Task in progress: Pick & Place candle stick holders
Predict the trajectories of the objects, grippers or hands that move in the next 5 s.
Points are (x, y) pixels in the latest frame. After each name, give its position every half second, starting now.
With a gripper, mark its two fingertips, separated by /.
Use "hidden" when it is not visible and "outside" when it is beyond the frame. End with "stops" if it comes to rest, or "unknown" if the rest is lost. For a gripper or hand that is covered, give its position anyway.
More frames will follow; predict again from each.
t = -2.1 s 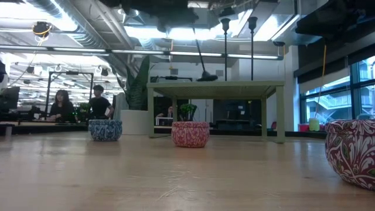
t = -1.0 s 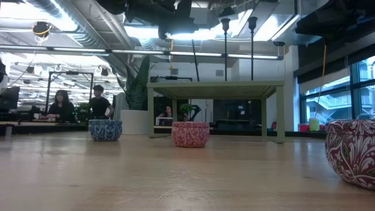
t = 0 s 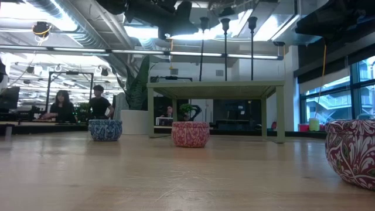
robot's left gripper: (194, 33)/(197, 31) (194, 32)/(198, 30) (179, 3)/outside outside (65, 1)/outside outside outside outside outside outside outside
robot's right gripper: (297, 25)/(296, 31) (297, 25)/(296, 31) (297, 25)/(295, 31) (297, 25)/(296, 31) (297, 25)/(296, 31) (297, 26)/(295, 32) (297, 27)/(295, 33) (297, 27)/(295, 33) (297, 27)/(295, 32) (294, 14)/(292, 19) (294, 13)/(292, 18)

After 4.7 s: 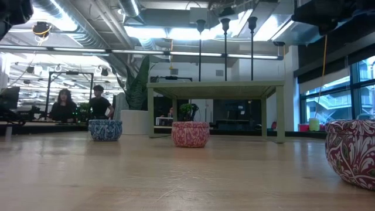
black candlestick holder: hidden hidden hidden hidden hidden hidden (131, 18) (171, 24) (168, 41) (166, 52) (166, 53)
robot's left gripper: outside outside outside outside outside outside outside outside (164, 22)/(166, 21) (167, 33)/(169, 32) (167, 34)/(170, 33)
robot's right gripper: (294, 13)/(292, 18) (294, 13)/(292, 18) (294, 13)/(292, 17) (294, 13)/(292, 17) (294, 13)/(292, 17) (293, 2)/(291, 7) outside/(289, 4) (288, 1)/(287, 6) stops

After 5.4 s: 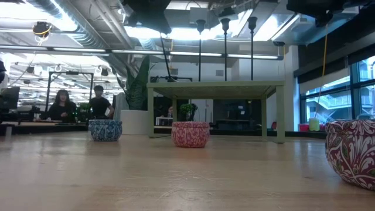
black candlestick holder: (166, 53) (167, 53) (168, 53) (167, 53) (167, 53) (169, 53) (169, 53) (169, 53) (169, 52) (174, 51) (178, 51)
robot's left gripper: (168, 33)/(170, 32) (167, 33)/(171, 32) (166, 35)/(170, 34) (166, 35)/(170, 34) (165, 35)/(169, 35) (165, 47)/(169, 47) (169, 46)/(173, 45) (170, 43)/(173, 42) (174, 40)/(174, 40) (178, 36)/(178, 36) (182, 41)/(183, 41)

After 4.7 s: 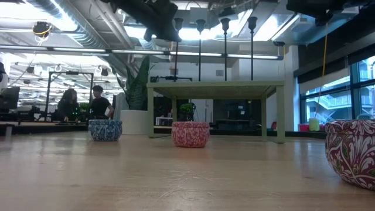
robot's left gripper: (180, 40)/(181, 40) (183, 40)/(184, 40) (183, 40)/(184, 40) (182, 41)/(184, 40) (179, 35)/(182, 33) (162, 21)/(164, 16) (128, 30)/(124, 19) (90, 91)/(80, 83) (107, 114)/(97, 113) (107, 124)/(98, 125) (117, 123)/(106, 122)
robot's right gripper: (288, 2)/(286, 7) (288, 2)/(286, 7) (288, 2)/(286, 7) (288, 2)/(286, 7) (288, 2)/(286, 7) outside outside outside outside stops

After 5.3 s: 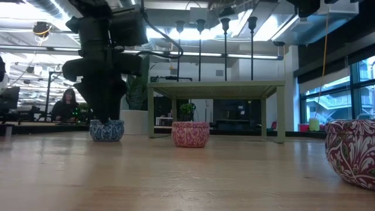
blue patterned candle tin: (107, 131) (107, 131) (113, 119) (119, 107) (142, 70) (157, 64) (167, 66) (168, 76) stops
robot's left gripper: (117, 123)/(106, 122) (117, 123)/(106, 122) (114, 130)/(103, 131) (116, 127)/(104, 128) (150, 74)/(138, 69) (167, 58)/(162, 56) (168, 67)/(169, 65) (170, 79)/(172, 79) (168, 81)/(169, 81) (168, 80)/(170, 81) (170, 73)/(171, 75)

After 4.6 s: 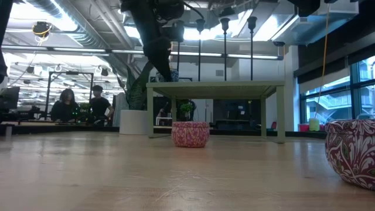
robot's left gripper: (169, 79)/(170, 81) (169, 68)/(171, 70) (165, 33)/(166, 30) (157, 10)/(154, 1) (144, 28)/(138, 19) (145, 41)/(137, 28) (150, 53)/(143, 39) (156, 57)/(151, 41) (171, 77)/(168, 68) (173, 101)/(179, 93) (186, 115)/(193, 109)

